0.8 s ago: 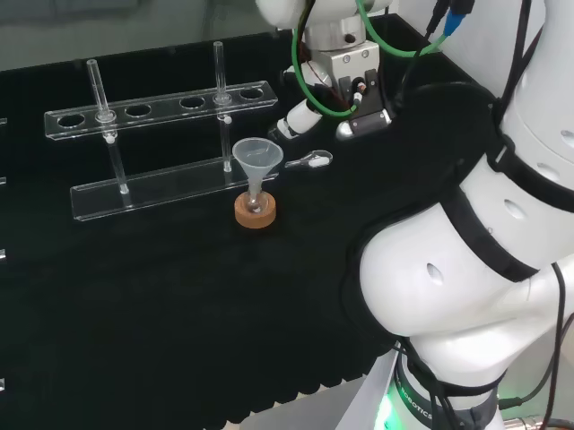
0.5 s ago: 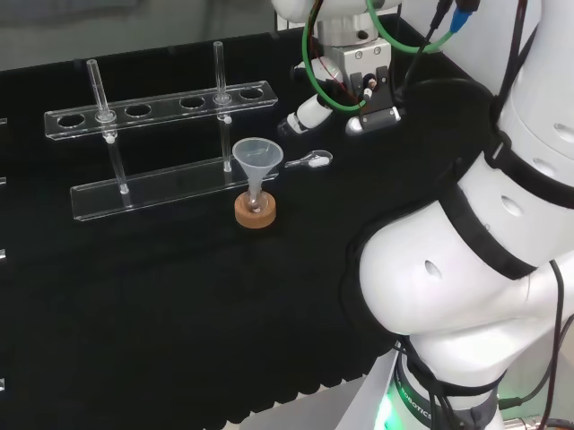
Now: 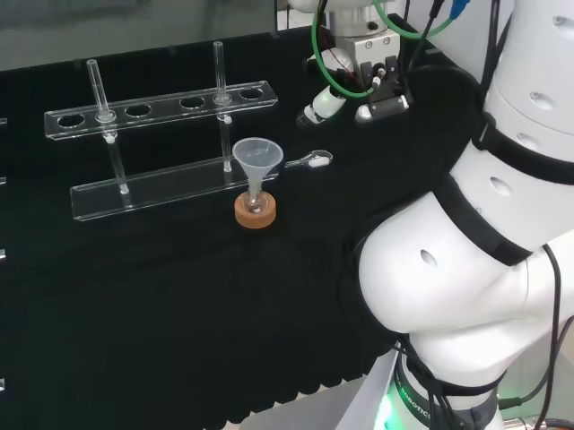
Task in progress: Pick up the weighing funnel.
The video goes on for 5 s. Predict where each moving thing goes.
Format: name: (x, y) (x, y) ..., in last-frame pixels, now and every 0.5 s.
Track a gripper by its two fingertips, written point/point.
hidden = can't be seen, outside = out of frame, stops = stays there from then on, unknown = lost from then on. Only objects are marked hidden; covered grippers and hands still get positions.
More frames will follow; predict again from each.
robot gripper: (300, 120)/(307, 68) (314, 130)/(314, 82) (318, 148)/(318, 102) (315, 161)/(315, 120) (315, 167)/(315, 132) (317, 169)/(317, 138) (317, 171)/(318, 142) (317, 171)/(318, 144) (316, 170)/(317, 147) (314, 169)/(315, 152) (317, 165)/(317, 150)

